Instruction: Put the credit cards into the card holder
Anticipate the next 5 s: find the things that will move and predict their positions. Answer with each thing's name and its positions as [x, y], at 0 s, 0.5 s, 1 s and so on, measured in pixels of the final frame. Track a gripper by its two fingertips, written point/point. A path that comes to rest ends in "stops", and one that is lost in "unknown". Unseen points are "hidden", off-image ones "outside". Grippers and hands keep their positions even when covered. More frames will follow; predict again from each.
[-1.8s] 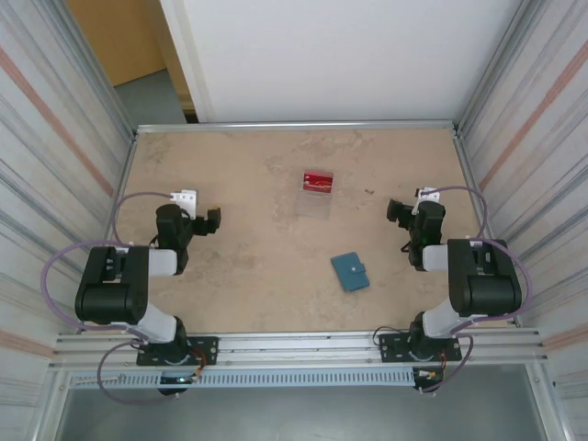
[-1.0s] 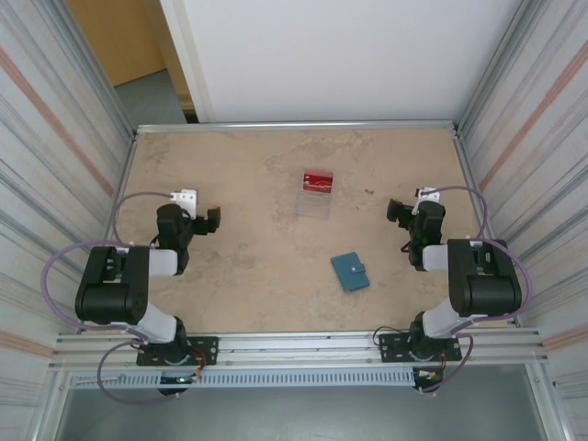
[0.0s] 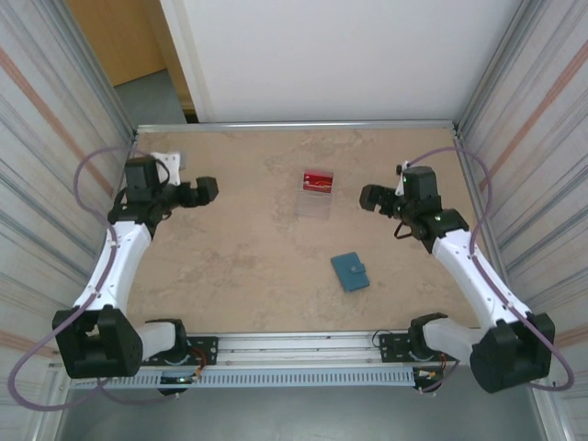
teal card holder wallet: [350, 272] [346, 269] [342, 267] [334, 263] [321, 255] [319, 254] [319, 254] [319, 254] [320, 255] [312, 240] [277, 211]
robot's left gripper: [187, 185]/[215, 184] [191, 202]/[215, 195] [192, 201]/[215, 194] [190, 202]/[212, 193] [221, 209]/[241, 204] [275, 224]/[291, 225] [300, 244]/[313, 246] [303, 249]/[313, 250] [306, 252]/[313, 253] [310, 249]/[310, 249] [272, 211]/[273, 211]
robot's right gripper: [368, 194]/[399, 200] [361, 262]/[386, 272] [352, 268]/[371, 277] [330, 272]/[345, 276] [321, 265]/[337, 269] [343, 242]/[362, 249] [369, 242]/[396, 253] [368, 248]/[396, 259] [367, 250]/[396, 261] [366, 251]/[395, 261] [323, 223]/[352, 227]

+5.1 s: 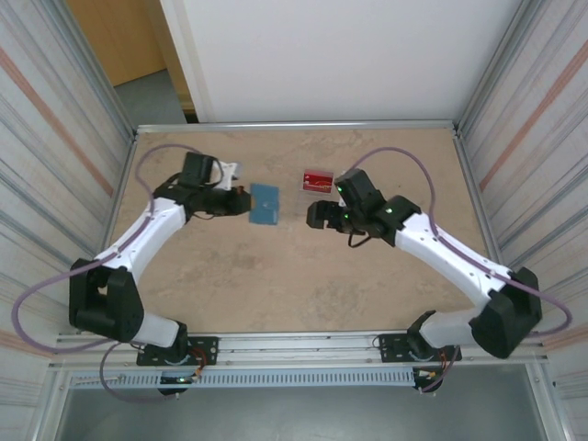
teal card holder wallet: [264, 204] [243, 204] [235, 203] stops
robot's left gripper: [254, 205]/[254, 205] [225, 205]/[225, 205] [223, 205]/[224, 205] [221, 203]/[221, 203] [224, 203]/[224, 203] stops
robot's right gripper: [313, 217]/[340, 221] [278, 204]/[302, 205] [260, 195]/[280, 194] [235, 191]/[249, 190] [229, 203]/[240, 202] [233, 200]/[245, 199] [233, 200]/[243, 200] [235, 202]/[243, 202] stops

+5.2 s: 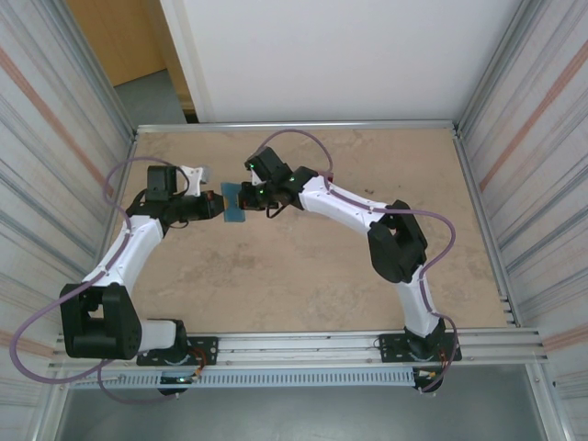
teal card holder wallet: [233, 202] [234, 202] [241, 206] [265, 227] [277, 241] [281, 247] stops
robot's left gripper: [227, 203]/[227, 203] [227, 203]/[227, 203] [230, 203]/[230, 203] [263, 228]/[263, 228] [271, 242]/[273, 242] [250, 216]/[268, 217] [218, 201]/[241, 201] [219, 200]/[243, 202] [220, 200]/[242, 202] [218, 196]/[243, 201] [255, 209]/[263, 231]
robot's right gripper: [242, 202]/[242, 202] [252, 204]/[252, 204] [277, 201]/[296, 201] [305, 207]/[328, 207] [316, 214]/[335, 215] [290, 231]/[301, 231] [272, 234]/[272, 234] [288, 243]/[288, 243] [305, 242]/[305, 242] [308, 243]/[308, 243] [309, 246]/[309, 246]

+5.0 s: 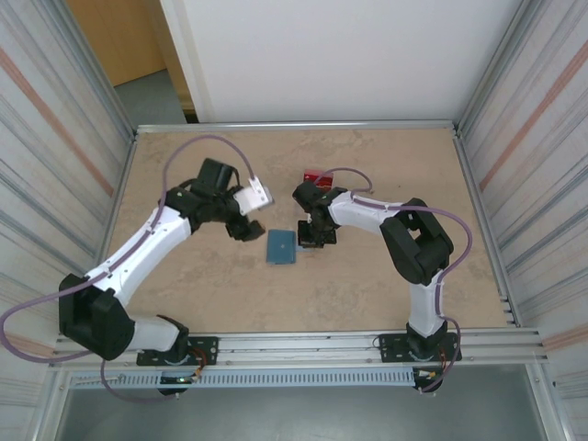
teal card holder wallet: [281, 247] [281, 247] [281, 247] [281, 247] [282, 245] [282, 237] [276, 230] [274, 231] [297, 235] stops
robot's left gripper: [253, 205]/[263, 228] [264, 252]/[264, 273] [281, 254]/[278, 270] [283, 249]/[282, 260] [281, 249]/[279, 259] [275, 242]/[275, 243] [265, 229]/[265, 229] [266, 231]/[266, 231] [285, 223]/[285, 223] [280, 231]/[280, 231] [276, 230]/[276, 230]
robot's right gripper: [309, 246]/[309, 246] [308, 246]/[308, 246] [308, 246]/[308, 246] [308, 246]/[308, 246] [308, 246]/[308, 246] [308, 246]/[308, 246] [304, 248]/[304, 248] [294, 232]/[294, 232] [305, 229]/[305, 229] [304, 240]/[304, 240] [299, 241]/[299, 241]

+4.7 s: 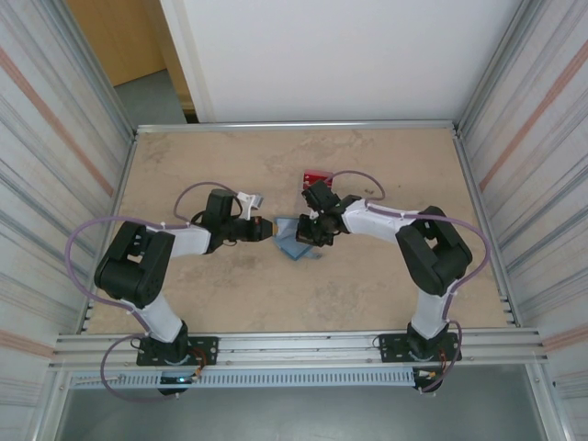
teal card holder wallet: [294, 237] [295, 239] [294, 240] [289, 233] [282, 235] [283, 241] stops
robot's left gripper: [277, 230]/[277, 230] [270, 232]/[277, 232] [249, 192]/[261, 193] [219, 190]/[239, 192] [211, 199]/[233, 202] [251, 224]/[252, 224] [272, 227]/[272, 227] [273, 233]/[274, 233] [269, 241]/[270, 241] [271, 240]/[271, 240] [260, 219]/[271, 223]
robot's right gripper: [300, 240]/[300, 240] [298, 242]/[298, 242] [298, 241]/[298, 241] [289, 228]/[289, 228] [276, 229]/[276, 229] [284, 239]/[284, 239] [297, 248]/[297, 248] [297, 249]/[298, 249] [303, 245]/[303, 245] [304, 246]/[304, 246] [322, 205]/[334, 207]

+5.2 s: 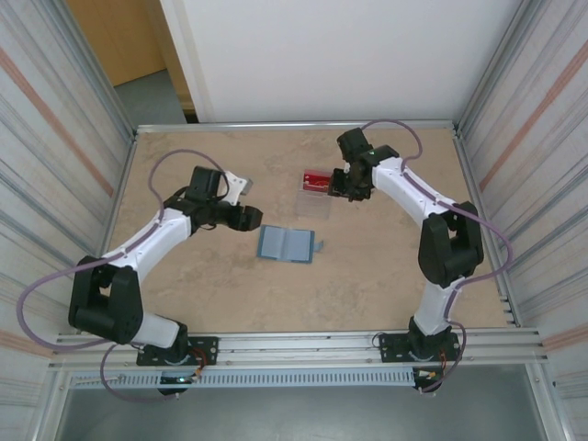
clear plastic stand with red cards: [315, 194] [315, 194] [315, 194] [318, 196] [331, 206] [339, 224] [341, 222] stops
robot's left gripper: [245, 212]/[261, 218] [216, 204]/[237, 208] [212, 202]/[233, 206] [209, 201]/[230, 204] [209, 202]/[230, 205] [212, 201]/[235, 206] [272, 187]/[291, 205] [309, 197]/[322, 208] [318, 214]/[328, 223] [319, 221]/[324, 225] [327, 216]/[329, 218]
robot's right gripper: [334, 193]/[346, 195] [331, 192]/[336, 193] [331, 191]/[333, 192] [333, 191]/[333, 191] [349, 204]/[349, 204] [353, 227]/[361, 230] [361, 205]/[379, 209] [362, 192]/[383, 185] [361, 198]/[378, 195] [347, 206]/[361, 198] [357, 205]/[370, 200]

